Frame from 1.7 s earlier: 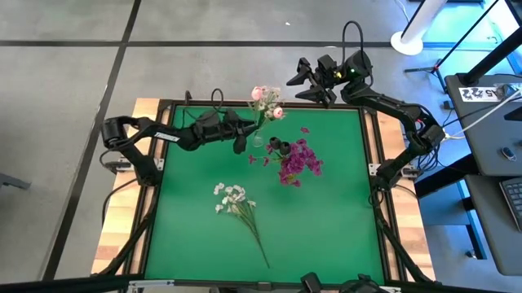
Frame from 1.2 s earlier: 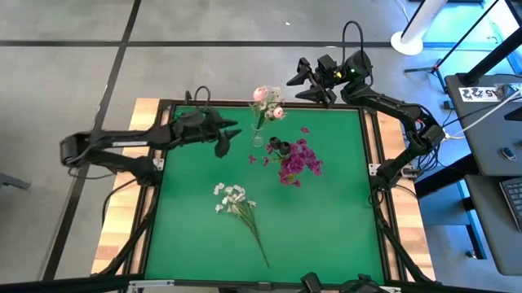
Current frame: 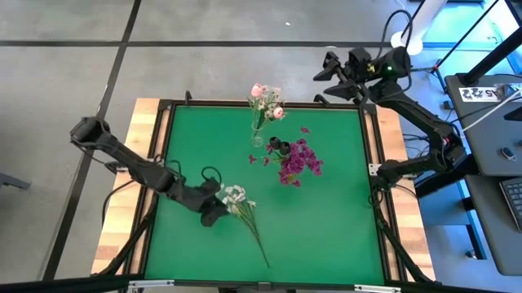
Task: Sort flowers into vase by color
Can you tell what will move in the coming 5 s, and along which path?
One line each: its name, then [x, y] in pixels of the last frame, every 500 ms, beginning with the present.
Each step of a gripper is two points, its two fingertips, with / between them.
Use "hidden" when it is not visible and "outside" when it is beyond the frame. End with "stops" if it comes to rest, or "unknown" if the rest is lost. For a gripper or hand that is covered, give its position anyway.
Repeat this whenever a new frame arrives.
white flower bunch: [237, 207] [237, 207] [237, 207] [237, 207] [237, 207] [224, 203] [211, 166] [198, 177] [190, 181] [204, 168] [205, 168]
robot's left gripper: [226, 207]/[228, 213] [250, 216]/[250, 225] [251, 222]/[248, 230] [254, 219]/[250, 227] [251, 222]/[247, 230] [238, 205]/[238, 206] [231, 166]/[231, 166] [225, 166]/[225, 166] [217, 167]/[217, 167] [223, 152]/[223, 152] [226, 149]/[226, 149]
robot's right gripper: [323, 92]/[313, 81] [325, 93]/[315, 81] [324, 93]/[313, 82] [322, 90]/[312, 79] [321, 90]/[311, 80] [320, 91]/[311, 81] [312, 106]/[301, 97] [292, 141]/[283, 127] [274, 154]/[271, 137] [261, 152]/[261, 138] [263, 161]/[265, 146]

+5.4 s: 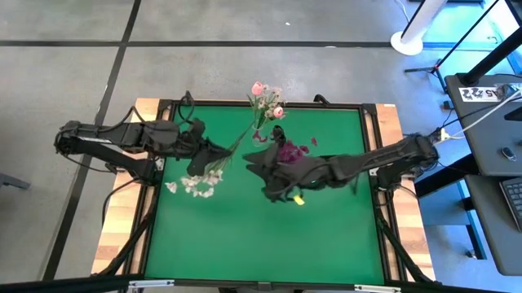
white flower bunch: [206, 173] [206, 178] [205, 181] [205, 183] [205, 180] [204, 170] [225, 121] [268, 43] [283, 38] [282, 51] [269, 59]
robot's left gripper: [229, 153]/[229, 154] [229, 161]/[229, 161] [229, 165]/[229, 166] [228, 167]/[228, 167] [228, 163]/[228, 167] [217, 150]/[215, 159] [198, 128]/[196, 139] [211, 124]/[215, 134] [229, 120]/[234, 130] [249, 92]/[252, 102] [273, 85]/[276, 96]
robot's right gripper: [248, 168]/[245, 158] [238, 158]/[236, 149] [241, 155]/[238, 148] [240, 152]/[240, 151] [243, 147]/[243, 147] [245, 143]/[245, 143] [259, 115]/[259, 115] [280, 74]/[280, 74] [289, 72]/[289, 72] [278, 93]/[278, 92] [273, 96]/[273, 96]

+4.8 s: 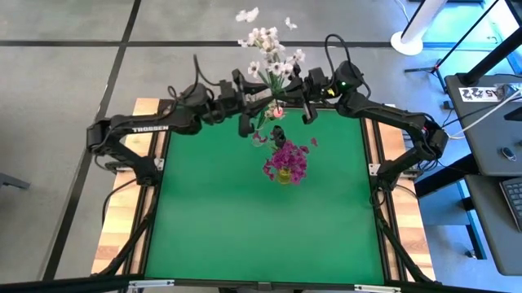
white flower bunch: [272, 57] [264, 62] [260, 68] [257, 74] [253, 79] [248, 83] [254, 90] [261, 96] [260, 108] [252, 107] [249, 106]
robot's left gripper: [270, 87]/[272, 98] [274, 86]/[276, 95] [275, 88]/[275, 88] [259, 86]/[259, 86] [249, 96]/[249, 96] [257, 102]/[257, 102] [261, 111]/[261, 111] [259, 120]/[259, 120] [257, 125]/[259, 129] [249, 117]/[253, 125] [238, 118]/[243, 127]
robot's right gripper: [274, 95]/[274, 95] [272, 98]/[272, 98] [272, 101]/[270, 96] [293, 89]/[289, 74] [305, 92]/[301, 79] [300, 99]/[297, 87] [300, 101]/[297, 90] stops

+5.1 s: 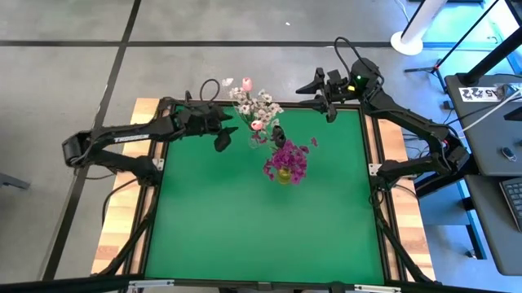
robot's left gripper: [234, 118]/[239, 128] [218, 126]/[220, 133] [205, 133]/[205, 135] [206, 140]/[206, 140] [204, 141]/[204, 141] [203, 143]/[203, 143] [204, 147]/[204, 147] [206, 153]/[206, 153] stops
robot's right gripper: [300, 103]/[297, 92] [312, 104]/[311, 95] [332, 118]/[334, 109] [339, 123]/[339, 121] [348, 121]/[348, 121] [338, 132]/[338, 132] [331, 149]/[331, 149] [330, 157]/[330, 157] [328, 163]/[328, 162] stops

